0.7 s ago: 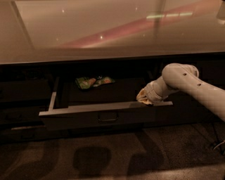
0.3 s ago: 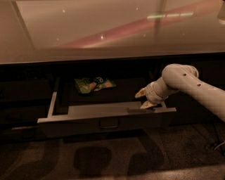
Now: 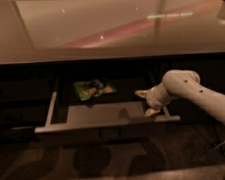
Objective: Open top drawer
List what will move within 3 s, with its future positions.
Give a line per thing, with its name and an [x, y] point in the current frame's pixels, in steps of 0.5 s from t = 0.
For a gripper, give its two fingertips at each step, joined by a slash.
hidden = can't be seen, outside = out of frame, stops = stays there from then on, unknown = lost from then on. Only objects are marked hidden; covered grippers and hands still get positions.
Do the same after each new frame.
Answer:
gray drawer with black handle: [107, 103] [108, 115] [108, 120] [109, 122] stops
green chip bag: [94, 89] [94, 100] [95, 104] [95, 106] stops
robot gripper: [135, 93]/[145, 116] [137, 97]/[150, 130] [138, 101]/[152, 137] [139, 105]/[154, 142] [140, 109]/[155, 146] [138, 104]/[153, 141] [131, 89]/[147, 125]

